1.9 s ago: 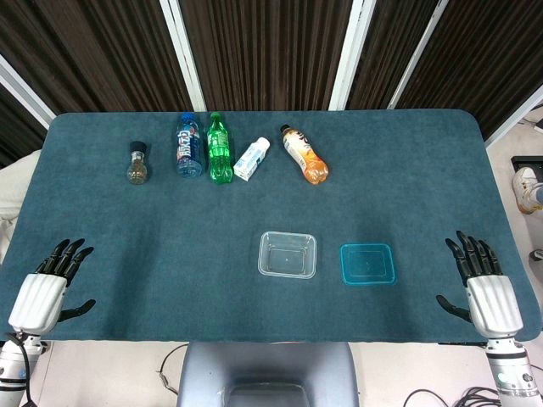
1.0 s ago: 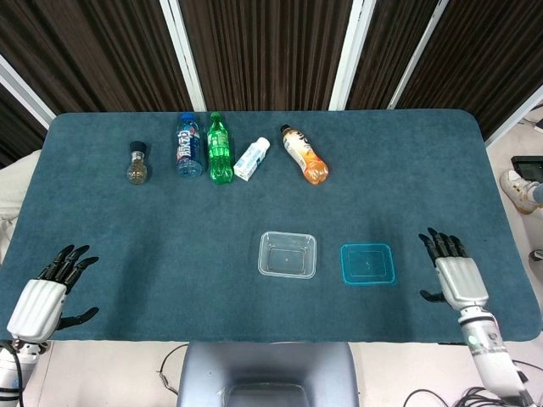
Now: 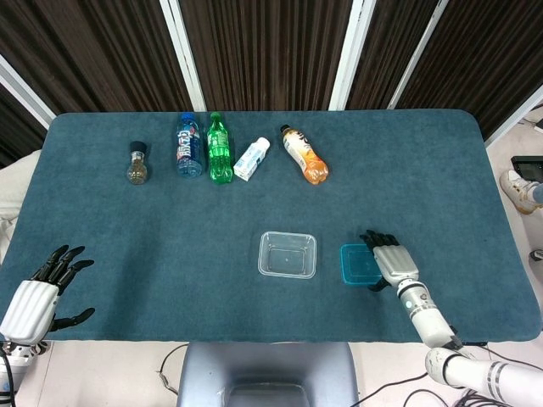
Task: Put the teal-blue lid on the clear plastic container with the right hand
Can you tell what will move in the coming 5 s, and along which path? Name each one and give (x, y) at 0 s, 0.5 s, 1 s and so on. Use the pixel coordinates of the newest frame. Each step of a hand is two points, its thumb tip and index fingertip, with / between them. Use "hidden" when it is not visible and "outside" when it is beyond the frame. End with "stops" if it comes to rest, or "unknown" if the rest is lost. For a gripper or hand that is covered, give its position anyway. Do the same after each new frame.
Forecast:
teal-blue plastic lid: (367, 264) (367, 264) (366, 265) (360, 265) (344, 262) (309, 255) (297, 254) (292, 254) (288, 254) stops
left robot hand: (94, 309)/(94, 261) (95, 311)/(95, 263) (95, 312)/(96, 264) (96, 312)/(97, 265) (97, 313)/(98, 266) (97, 315)/(98, 267) stops
right robot hand: (369, 287)/(360, 236) (364, 288)/(355, 236) (359, 289)/(351, 240) (356, 290)/(347, 241) (340, 287)/(332, 236) (304, 281)/(297, 230) (291, 279)/(286, 229) (285, 279)/(281, 230) (281, 279)/(276, 231) (278, 280)/(274, 228) (281, 280)/(275, 226)

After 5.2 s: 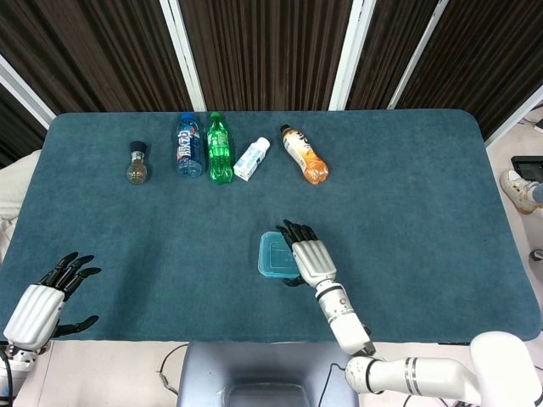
right robot hand: (283, 280)/(276, 226) (283, 286)/(272, 238) (282, 282)/(268, 235) (275, 269)/(263, 240) (274, 267)/(262, 243) (275, 265)/(263, 246) (277, 265)/(265, 247) (279, 272)/(265, 243) (277, 294)/(259, 265) (278, 304)/(258, 276) (277, 304)/(257, 276)

